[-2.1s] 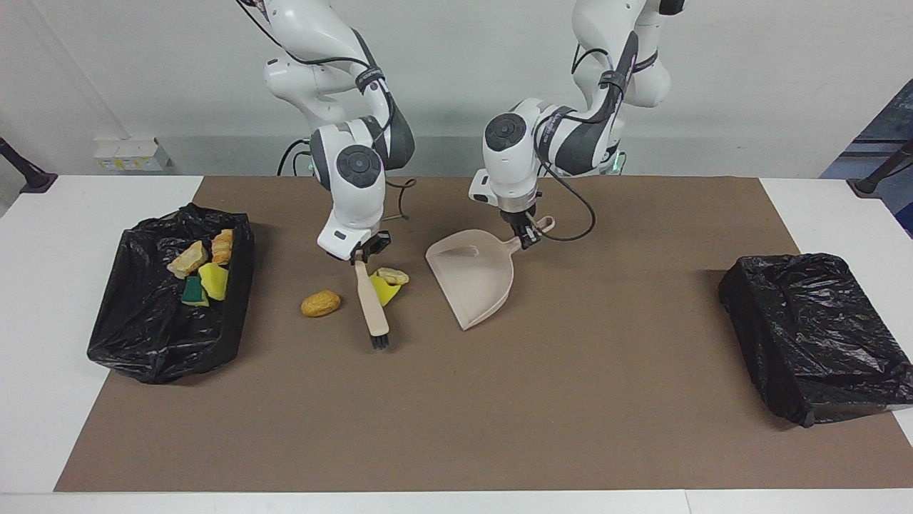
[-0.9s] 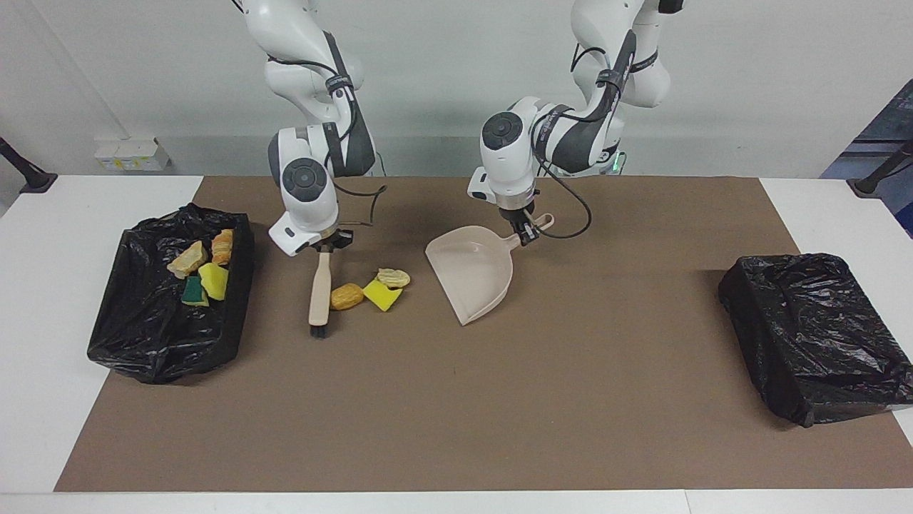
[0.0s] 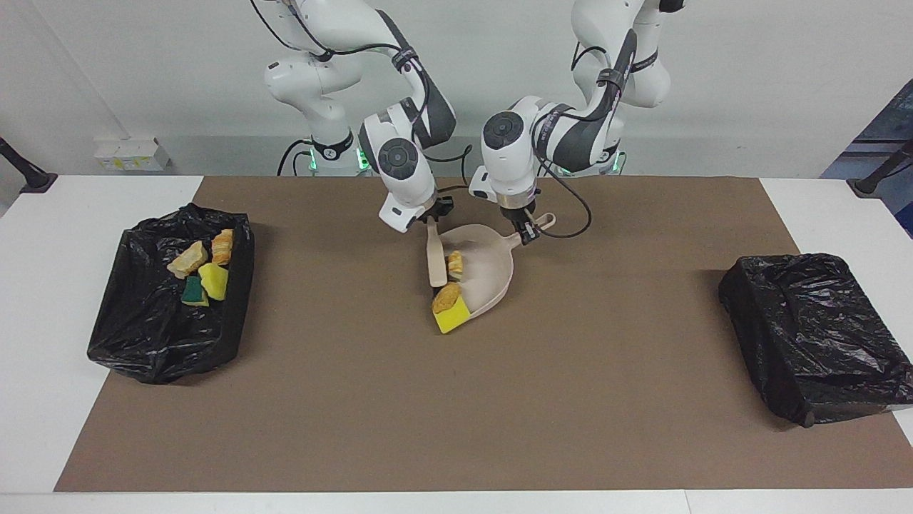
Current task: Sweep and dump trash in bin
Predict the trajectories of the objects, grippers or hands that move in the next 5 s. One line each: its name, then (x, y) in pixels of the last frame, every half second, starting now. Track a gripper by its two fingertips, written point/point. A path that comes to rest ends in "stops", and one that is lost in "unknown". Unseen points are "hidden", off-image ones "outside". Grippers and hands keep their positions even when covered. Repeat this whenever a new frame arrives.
beige hand brush: (435, 253) (442, 245) (419, 262) (414, 288) (438, 259) (427, 251) (404, 262) (403, 258) (422, 241) (453, 221) (472, 211)
beige dustpan: (475, 267) (475, 267) (476, 267) (477, 267) (478, 268) (482, 268) (489, 266) (529, 267) (620, 282) (738, 291) (816, 295)
brown potato: (447, 297) (472, 291) (473, 296) (478, 293) (493, 274) (493, 274) (497, 273) (536, 276) (633, 290) (754, 297) (834, 301)
yellow and green sponge: (452, 314) (456, 304) (450, 308) (456, 302) (476, 273) (469, 261) (476, 255) (514, 254) (604, 270) (720, 278) (795, 281)
small bread piece: (454, 263) (476, 266) (476, 267) (478, 267) (483, 258) (488, 251) (498, 249) (537, 251) (620, 261) (731, 268) (809, 273)
robot's left gripper: (520, 234)/(526, 243) (521, 235)/(526, 244) (521, 236)/(526, 245) (522, 237)/(528, 246) (525, 236)/(531, 245) (528, 237)/(533, 247) (540, 244)/(543, 255) (578, 247)/(581, 258) (682, 254)/(689, 265) (798, 253)/(810, 264) (898, 251)/outside
robot's right gripper: (425, 222)/(434, 220) (426, 206)/(435, 202) (383, 229)/(392, 225) (384, 263)/(393, 258) (408, 225)/(416, 220) (396, 224)/(404, 219) (373, 228)/(382, 224) (383, 218)/(393, 215) (410, 202)/(420, 201) (446, 183)/(455, 183) (470, 178)/(479, 178)

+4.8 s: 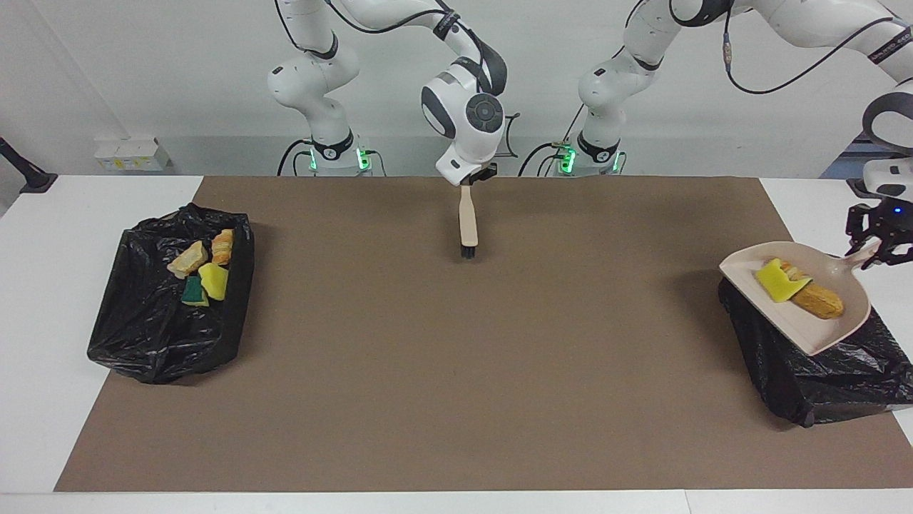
beige hand brush: (468, 214) (477, 207) stops
beige dustpan: (800, 294) (836, 297) (864, 296) (879, 288) (862, 283) (778, 299) (669, 329) (573, 337) (523, 330) (490, 325) (489, 323)
brown potato: (816, 300) (857, 303) (852, 310) (798, 317) stops
yellow and green sponge: (780, 280) (814, 282) (812, 284) (775, 284) stops
small bread piece: (792, 273) (831, 274) (848, 273) (813, 277) (792, 283) hidden (789, 284) stops
robot's left gripper: (857, 255)/(871, 265) outside outside outside outside (867, 262)/(875, 277) (718, 283)/(729, 295) (597, 277)/(611, 283) (511, 274)/(524, 276) (484, 271)/(497, 271) (496, 266)/(532, 265)
robot's right gripper: (461, 182)/(470, 182) (474, 176)/(483, 175) (460, 181)/(487, 182) (408, 209)/(446, 208) (349, 232)/(390, 225) (273, 245)/(318, 237) (197, 217)/(249, 215) (184, 168)/(235, 172) (199, 146)/(249, 151) (202, 172)/(251, 178) (201, 172)/(250, 177)

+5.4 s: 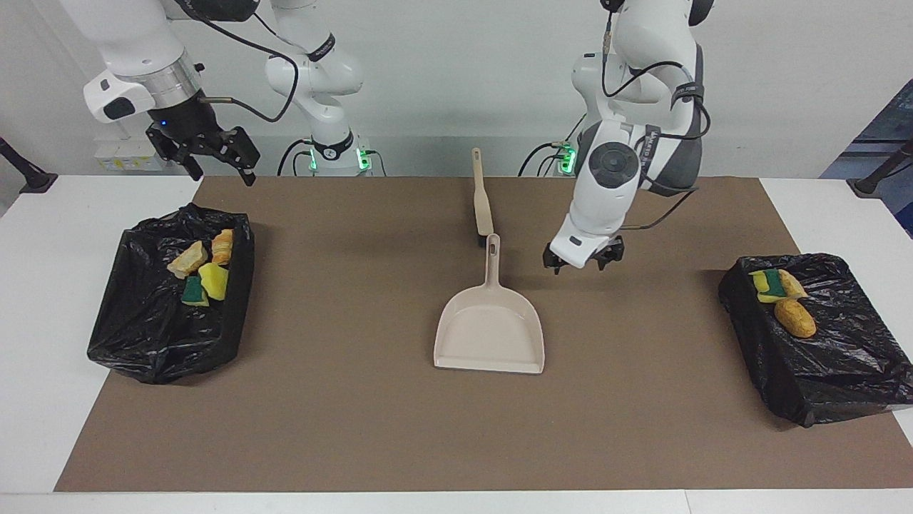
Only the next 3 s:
robot's left gripper: (557, 271)/(598, 267) (645, 237)/(690, 238) (684, 180)/(735, 183) (705, 172)/(758, 176) stops

